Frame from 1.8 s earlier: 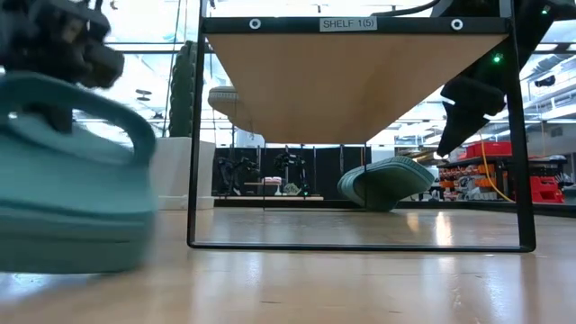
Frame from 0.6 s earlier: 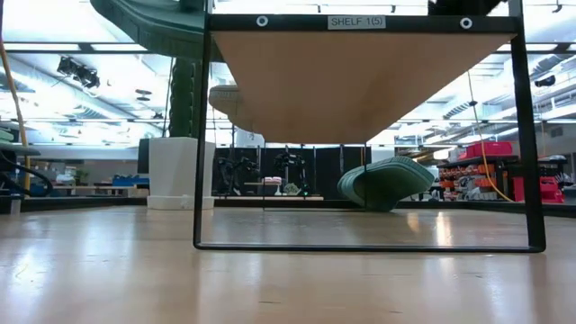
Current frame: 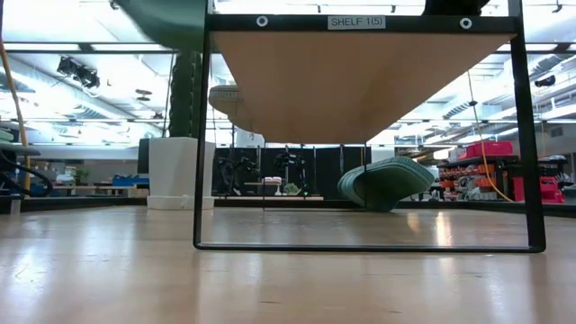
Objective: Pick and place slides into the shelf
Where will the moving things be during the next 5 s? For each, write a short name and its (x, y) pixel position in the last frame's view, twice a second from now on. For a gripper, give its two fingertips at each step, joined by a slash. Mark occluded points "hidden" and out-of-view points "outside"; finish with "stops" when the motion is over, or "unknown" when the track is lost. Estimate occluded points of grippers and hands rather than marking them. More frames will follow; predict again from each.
green slide sandal: (173, 13) hidden hidden hidden (284, 4) (288, 6) (300, 2) (305, 0) (295, 4) (294, 4) (317, 2)
robot's right gripper: (399, 52)/(402, 58) outside outside outside outside outside outside outside outside outside outside

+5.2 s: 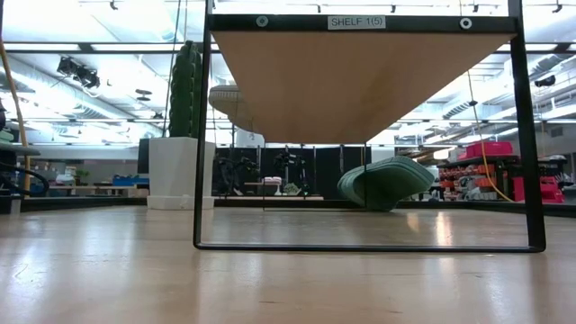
green slide sandal: hidden (275, 1) hidden hidden (261, 5) (272, 5) (256, 8) (216, 11) (210, 12) (209, 17) (217, 27)
wooden shelf with black metal frame: (350, 94) (350, 94) (350, 94) (350, 94) (350, 94) (350, 94) (350, 94) (352, 93) (358, 92) (362, 89) (365, 88)

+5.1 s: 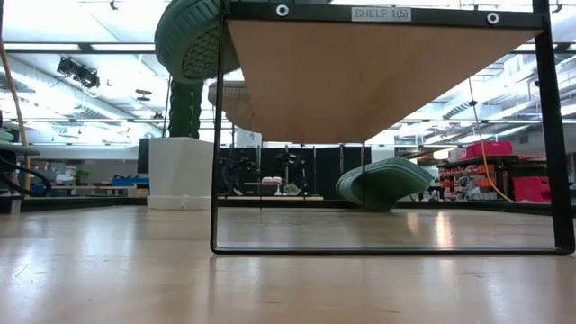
green slide sandal: (218, 29) (235, 21) (253, 14) (270, 6) (259, 14) stops
wooden shelf with black metal frame: (365, 88) (376, 84) (386, 79) (396, 75) (389, 73) stops
green slide sandal: (383, 184) (379, 186) (376, 188) (373, 191) stops
beige slide sandal: (259, 95) (260, 89) (261, 83) (262, 77) stops
robot's left gripper: outside outside outside outside outside outside outside outside outside (77, 5)/outside (118, 40)/(119, 31)
robot's right gripper: outside/(324, 1) (370, 23)/(378, 26) (397, 41)/(406, 43) (406, 42)/(420, 43) (417, 32)/(458, 34) (456, 10)/(493, 10) (408, 10)/(428, 15) (408, 17)/(422, 23) (431, 27)/(443, 32) (473, 36)/(485, 40) (468, 24)/(481, 30)

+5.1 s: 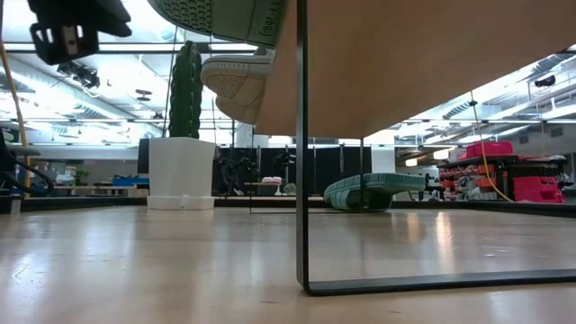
robot's left gripper: (126, 33)/(126, 22) (136, 42)/(139, 25) (136, 27)/(141, 1) (172, 47)/(178, 27) (212, 49)/(220, 31) (196, 24)/(202, 6) (236, 40)/(240, 29) (253, 20)/(255, 11) (248, 20)/(251, 11) (239, 30)/(242, 19) (260, 20)/(262, 15)
robot's right gripper: (468, 24)/(482, 30) (482, 26)/(493, 32) (544, 64)/(552, 65) (484, 68)/(494, 72) (442, 67)/(452, 73) (412, 59)/(422, 66) (395, 51)/(405, 60) (402, 70)/(411, 79) (436, 35)/(444, 50) outside/(464, 5) outside

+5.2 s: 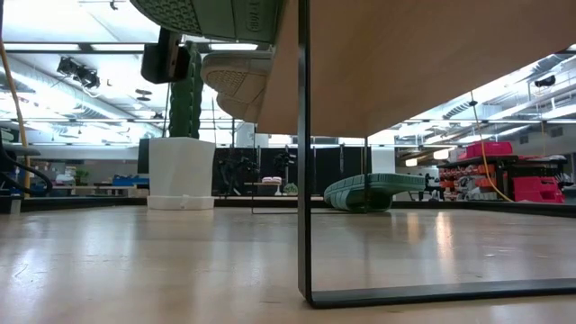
green slide sandal: (245, 11) (245, 11) (243, 11) (239, 12) (245, 14) (279, 2) (282, 6) stops
robot's left gripper: (260, 20)/(262, 14) (261, 19)/(262, 13) (260, 20)/(262, 12) (260, 19)/(262, 12) (257, 21)/(259, 16) (252, 26)/(253, 21) (254, 30)/(256, 23) (255, 29)/(258, 20) (256, 29)/(259, 22) (250, 7)/(250, 7) (244, 4)/(244, 4)
robot's right gripper: outside outside/(412, 1) outside/(405, 6) outside outside outside outside outside outside outside outside

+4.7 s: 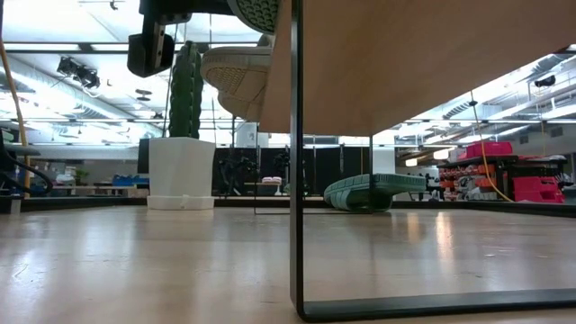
robot's left gripper: (249, 12)/(249, 11) (243, 4)/(243, 3) (273, 15)/(273, 14) (258, 64)/(259, 64) (256, 83)/(257, 83) (256, 83)/(256, 82) (262, 57)/(262, 57) (255, 35)/(256, 33) (255, 5)/(256, 3) outside outside
robot's right gripper: outside outside outside/(409, 6) outside/(409, 5) outside/(410, 4) outside/(412, 3) outside stops

